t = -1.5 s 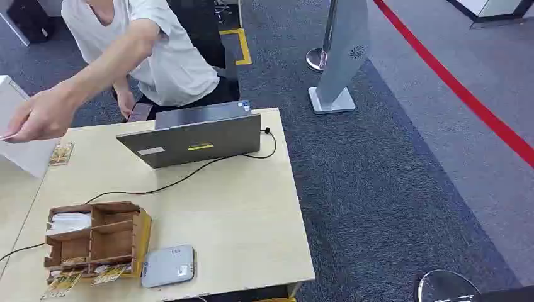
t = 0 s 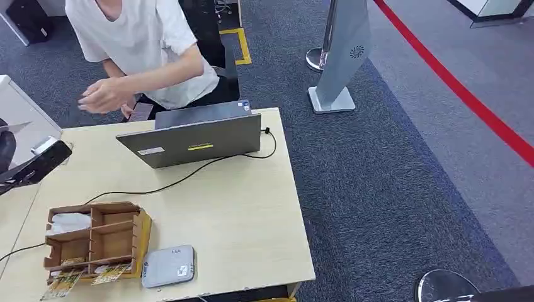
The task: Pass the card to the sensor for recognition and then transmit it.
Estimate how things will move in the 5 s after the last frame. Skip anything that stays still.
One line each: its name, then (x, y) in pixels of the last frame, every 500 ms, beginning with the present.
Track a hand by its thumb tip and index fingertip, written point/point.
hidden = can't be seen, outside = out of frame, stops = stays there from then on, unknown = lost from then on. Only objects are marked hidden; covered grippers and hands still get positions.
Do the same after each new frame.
white card: (14, 128) (70, 166) (126, 204) (145, 226) (156, 244) (164, 258) (165, 263) (164, 261) (115, 211) (65, 160) (16, 110)
robot hand: (8, 132)/(7, 125) (66, 170)/(65, 162) (124, 208)/(123, 199) (143, 228)/(142, 218) (153, 242)/(151, 233) (160, 254)/(159, 245) (158, 264)/(157, 255) (157, 262)/(156, 254) (108, 213)/(108, 204) (60, 164)/(60, 155) (12, 114)/(12, 106)
human hand on the right: (83, 94)/(78, 103) (144, 102)/(152, 108) (206, 109)/(226, 113) (218, 111)/(241, 114) (217, 111)/(242, 114) (219, 112)/(241, 114) (219, 109)/(241, 113) (219, 111)/(241, 114) (153, 108)/(169, 113) (87, 105)/(97, 112) (21, 103)/(25, 110)

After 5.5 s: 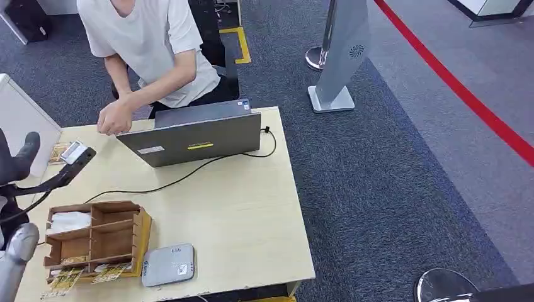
white card: (112, 132) (113, 143) stops
robot hand: (33, 134)/(0, 121) (82, 183)/(49, 130) (131, 249)/(125, 193) (144, 281)/(146, 223) (133, 289)/(130, 231) (117, 298)/(114, 239) (110, 297)/(97, 240) (104, 294)/(80, 239) (101, 290)/(73, 239) (111, 282)/(84, 232) (110, 279)/(100, 252)
human hand on the right: (99, 128)/(105, 133) (136, 126)/(144, 131) (194, 115)/(215, 117) (217, 111)/(242, 113) (216, 112)/(240, 114) (217, 112)/(239, 114) (217, 111)/(239, 114) (218, 111)/(239, 114) (218, 108)/(240, 113) (115, 0)/(103, 1) (116, 2)/(107, 0)

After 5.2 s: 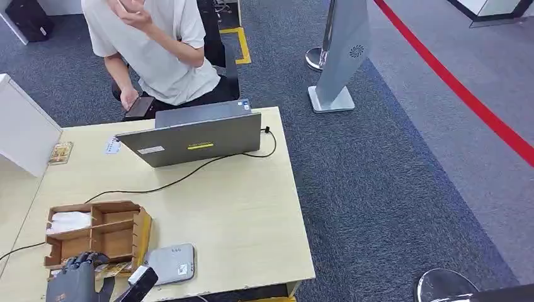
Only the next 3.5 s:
yellow patterned card: (111, 270) (112, 264) (107, 257) (68, 214) (28, 157) (45, 153) (63, 148) (73, 146)
robot hand: (109, 278)/(106, 259) (106, 269)/(105, 259) (98, 262)/(97, 252) (66, 219)/(67, 208) (31, 162)/(33, 153) outside outside outside
human hand on the right: (117, 3)/(108, 0) (119, 3)/(107, 0) (116, 28)/(107, 30) (99, 85)/(97, 111) (72, 125)/(81, 169) (62, 134)/(69, 167) (51, 143)/(57, 164) (44, 148)/(49, 163)

